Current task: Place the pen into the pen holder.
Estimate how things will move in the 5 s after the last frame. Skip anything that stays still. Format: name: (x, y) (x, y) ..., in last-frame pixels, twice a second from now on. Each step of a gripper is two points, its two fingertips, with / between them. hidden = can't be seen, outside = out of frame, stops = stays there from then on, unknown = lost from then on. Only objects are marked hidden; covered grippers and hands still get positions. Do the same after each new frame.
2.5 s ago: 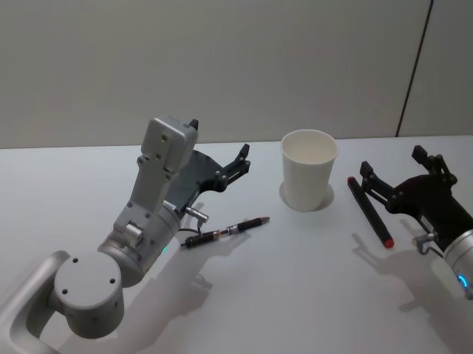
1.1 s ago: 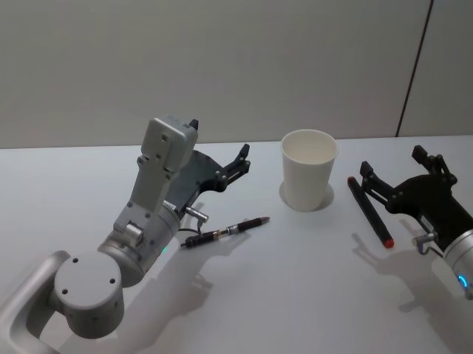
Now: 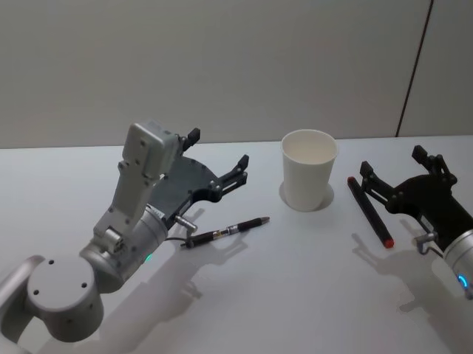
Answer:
robot's left gripper: (199, 133)/(244, 159) (198, 147)/(239, 177) (204, 165)/(240, 197) (212, 187)/(244, 218) (213, 202)/(244, 232) (215, 207)/(244, 237) (217, 211)/(246, 241) (216, 214)/(243, 245) (214, 215)/(241, 246) (219, 220)/(236, 241) (222, 227)/(229, 235)

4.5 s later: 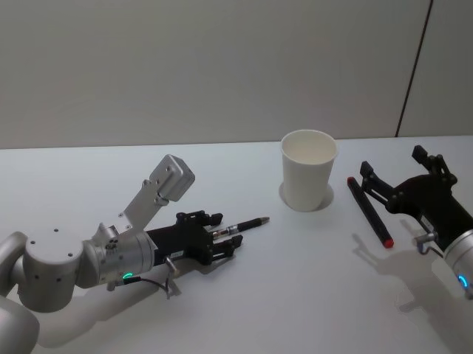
black and silver pen: (225, 232) (225, 232) (223, 227) (218, 211) (206, 178) (214, 168) (244, 176) (280, 191) (294, 196) (297, 197) (301, 198)
robot's left gripper: (219, 220)/(236, 241) (222, 227)/(229, 235) (222, 228)/(226, 233) (217, 208)/(221, 213) (204, 177)/(209, 182) (206, 160)/(211, 165) (244, 171)/(249, 177) (280, 186)/(285, 193) (295, 190)/(299, 197) (299, 191)/(304, 199) (301, 192)/(305, 199)
robot's right gripper: (364, 164)/(414, 148) (364, 164)/(414, 148) (364, 164)/(414, 148) (364, 164)/(414, 148) (364, 164)/(414, 148) (364, 164)/(414, 148) (364, 164)/(414, 148) (364, 164)/(414, 148) (363, 164)/(413, 148) (357, 171)/(405, 155) (361, 193)/(403, 176)

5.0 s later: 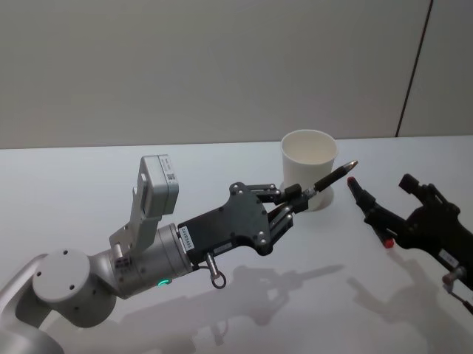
robot's right gripper: (361, 193)/(403, 176) (362, 203)/(394, 192) (358, 194)/(377, 194) (333, 184)/(349, 189) (315, 173)/(333, 178) (312, 168)/(331, 171) (313, 170)/(332, 173) (313, 170)/(332, 173) (313, 165)/(332, 168) stops

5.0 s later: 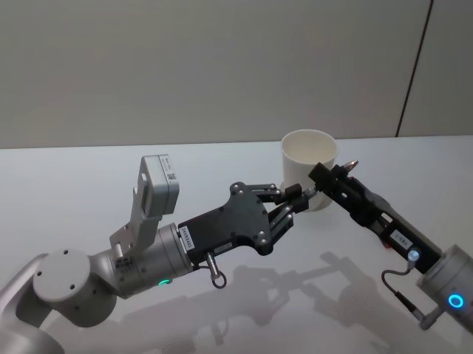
black and silver pen: (301, 198) (301, 198) (301, 198) (302, 197) (303, 196) (304, 196) (305, 195) (316, 189) (347, 159) (360, 122) (345, 115)
robot's left gripper: (301, 192)/(305, 199) (301, 192)/(305, 199) (301, 192)/(305, 199) (301, 192)/(305, 199) (301, 192)/(305, 199) (300, 185)/(312, 204) (294, 174)/(319, 216) (291, 171)/(320, 219) stops
robot's right gripper: (315, 167)/(333, 167) (313, 166)/(331, 166) (311, 164)/(327, 165) (315, 164)/(322, 164) (319, 166)/(322, 166) (318, 166)/(321, 166) (319, 166)/(322, 166) (329, 160)/(332, 160) (360, 132)/(364, 131) (372, 95)/(377, 93) (352, 80)/(358, 77)

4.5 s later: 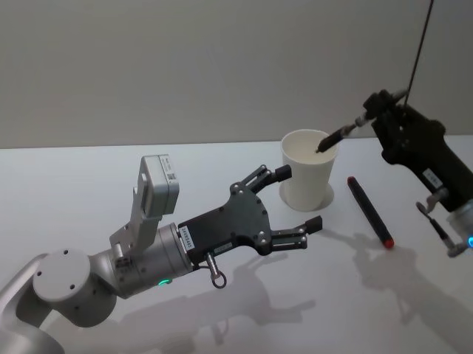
black and silver pen: (360, 122) (345, 115) (330, 107) (323, 112) (320, 125) (317, 139) (313, 154) (308, 170) stops
robot's left gripper: (291, 171)/(320, 220) (291, 171)/(320, 220) (291, 171)/(320, 220) (291, 171)/(320, 220) (291, 171)/(320, 220) (291, 171)/(320, 220) (291, 171)/(320, 220) (291, 171)/(320, 220) (291, 171)/(320, 220) (282, 163)/(315, 206) (264, 150)/(301, 187)
robot's right gripper: (372, 95)/(377, 93) (352, 80)/(358, 77) (331, 80)/(338, 76) (314, 89)/(320, 86) (312, 102)/(318, 99) (308, 113)/(323, 106) (297, 120)/(333, 103) (302, 111)/(347, 91) (324, 97)/(372, 80) (336, 119)/(384, 102) (358, 153)/(407, 137)

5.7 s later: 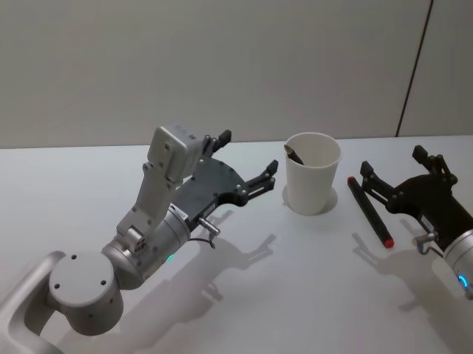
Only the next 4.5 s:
robot's left gripper: (230, 135)/(273, 165) (203, 126)/(250, 151) (196, 125)/(244, 149) stops
robot's right gripper: (364, 164)/(414, 148) (369, 162)/(419, 147) (393, 158)/(445, 146) (409, 156)/(463, 146) (408, 159)/(462, 151) (393, 170)/(445, 163) (380, 185)/(429, 177) (366, 193)/(413, 184) (356, 195)/(402, 187) (345, 196)/(390, 188)

